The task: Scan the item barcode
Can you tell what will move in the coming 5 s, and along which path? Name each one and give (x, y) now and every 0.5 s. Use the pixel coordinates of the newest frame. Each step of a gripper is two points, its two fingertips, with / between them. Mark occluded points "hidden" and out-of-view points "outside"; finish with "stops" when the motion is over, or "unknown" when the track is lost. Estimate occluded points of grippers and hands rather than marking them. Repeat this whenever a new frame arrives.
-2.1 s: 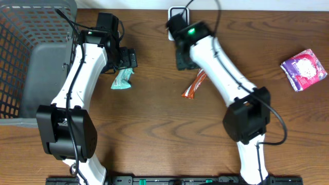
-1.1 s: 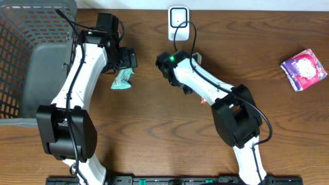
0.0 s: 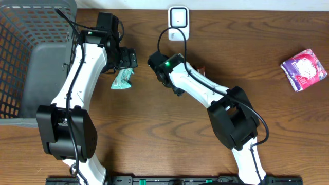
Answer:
orange candy bar: (198, 83) (198, 83) hidden hidden (193, 68) (191, 77) (190, 85) (190, 85) (190, 85) (184, 85) (183, 83)
robot's right gripper: (186, 85)/(199, 77) (190, 88)/(203, 80) (206, 83)/(216, 78) (208, 83)/(208, 83) (190, 69)/(190, 69) (207, 80)/(212, 84) (203, 61)/(222, 66) (199, 63)/(220, 70) (192, 76)/(206, 85) (184, 82)/(190, 88) (189, 85)/(189, 85)

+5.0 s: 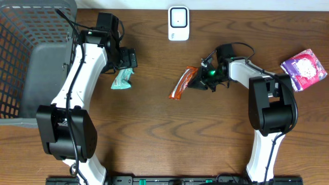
orange candy bar: (183, 83) (183, 83) (183, 83) (184, 83) (191, 85) (217, 76) (213, 83) stops
robot's right gripper: (189, 85)/(189, 85) (186, 67)/(200, 76) (178, 70)/(197, 81) (179, 77)/(189, 85) (194, 81)/(194, 81) (227, 68)/(227, 68) (200, 76)/(214, 76) (186, 62)/(212, 60) (191, 65)/(216, 62) (195, 76)/(220, 70) (196, 75)/(219, 69)

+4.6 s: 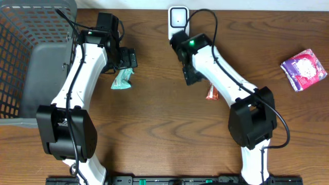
orange candy bar: (213, 82) (213, 82) (213, 82) (213, 82) (213, 82) (213, 82) (213, 81) (211, 76) (208, 67) (206, 75) (213, 80)
robot's right gripper: (197, 79)/(221, 72) (196, 76)/(219, 70) (195, 75)/(217, 68) (195, 77)/(218, 71) (210, 62)/(230, 66) (214, 72)/(229, 78) (210, 78)/(216, 82) (215, 80)/(215, 80) (211, 60)/(211, 60) (203, 71)/(204, 71) (191, 78)/(202, 72)

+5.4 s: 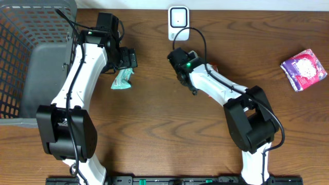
orange candy bar: (213, 80) (213, 80) (213, 76) (204, 75) (188, 75) (173, 76) (180, 83) (182, 85) (182, 85) (183, 84) (180, 67)
robot's right gripper: (199, 80)/(212, 73) (205, 85)/(216, 79) (214, 84)/(219, 82) (215, 83)/(215, 83) (181, 74)/(181, 74) (171, 75)/(171, 75) (178, 81)/(178, 81) (191, 77)/(197, 81) (179, 79)/(192, 79) (181, 91)/(186, 90) (179, 72)/(179, 72)

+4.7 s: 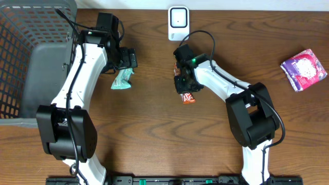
orange candy bar: (184, 83) (178, 55) (178, 22) (177, 14) (214, 20) (250, 27) (263, 38) (271, 50) (278, 60) stops
robot's right gripper: (183, 90)/(184, 89) (178, 57)/(178, 57) (179, 25)/(179, 25) (179, 14)/(179, 14) (188, 15)/(188, 15) (245, 20)/(245, 20) (280, 52)/(288, 57) (270, 26)/(293, 38) (221, 18)/(244, 25) (209, 22)/(233, 27) (209, 23)/(233, 28)

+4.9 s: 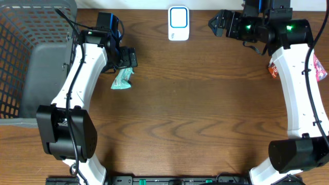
mint green packet: (123, 78) (123, 78) (142, 81) (167, 85) (176, 87) (176, 87) (176, 86) (176, 86) (178, 86) stops
robot's left gripper: (109, 66)/(133, 63) (112, 70)/(135, 68) (123, 78)/(133, 79) (171, 85)/(182, 88) (131, 65)/(149, 64) (107, 69)/(130, 65) (103, 71)/(126, 67) stops
robot's right gripper: (209, 23)/(233, 28) (209, 23)/(233, 28) (210, 22)/(233, 27) (211, 24)/(234, 29) (206, 44)/(226, 49) (171, 81)/(184, 85) (173, 81)/(182, 85) (175, 81)/(179, 83) (177, 83)/(177, 83) (208, 62)/(208, 62) (210, 74)/(210, 74)

